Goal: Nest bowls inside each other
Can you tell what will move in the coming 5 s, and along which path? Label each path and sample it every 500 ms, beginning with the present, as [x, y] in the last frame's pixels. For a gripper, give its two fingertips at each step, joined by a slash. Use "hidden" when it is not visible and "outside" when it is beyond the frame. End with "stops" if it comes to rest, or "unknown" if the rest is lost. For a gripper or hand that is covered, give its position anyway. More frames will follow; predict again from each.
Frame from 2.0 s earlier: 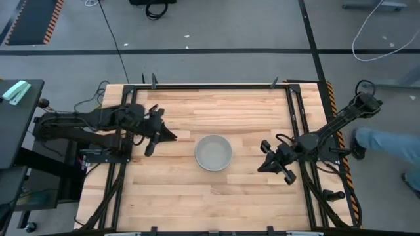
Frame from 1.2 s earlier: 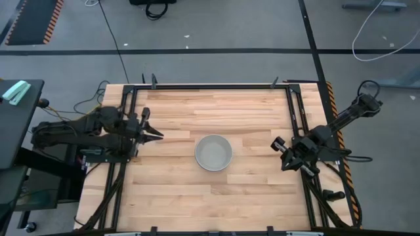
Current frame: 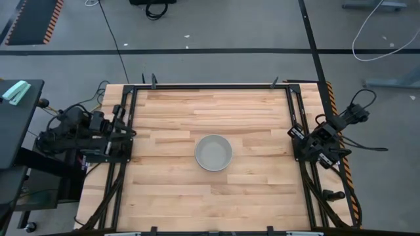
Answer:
robot's left gripper: [136, 131]/[135, 134] [133, 132]/[132, 135] [141, 134]/[140, 137] [147, 137]/[147, 139] [151, 138]/[150, 141] [153, 139]/[152, 142] [156, 140]/[155, 142] [162, 141]/[161, 144] stops
robot's right gripper: [306, 155]/[305, 154] [311, 151]/[310, 151] [310, 152]/[309, 151] [307, 154]/[306, 153] [299, 157]/[298, 156] [298, 157]/[297, 156] [293, 160]/[292, 159] [283, 166]/[282, 165] [282, 163]/[282, 162] [272, 155]/[272, 154] [263, 138]/[262, 137]

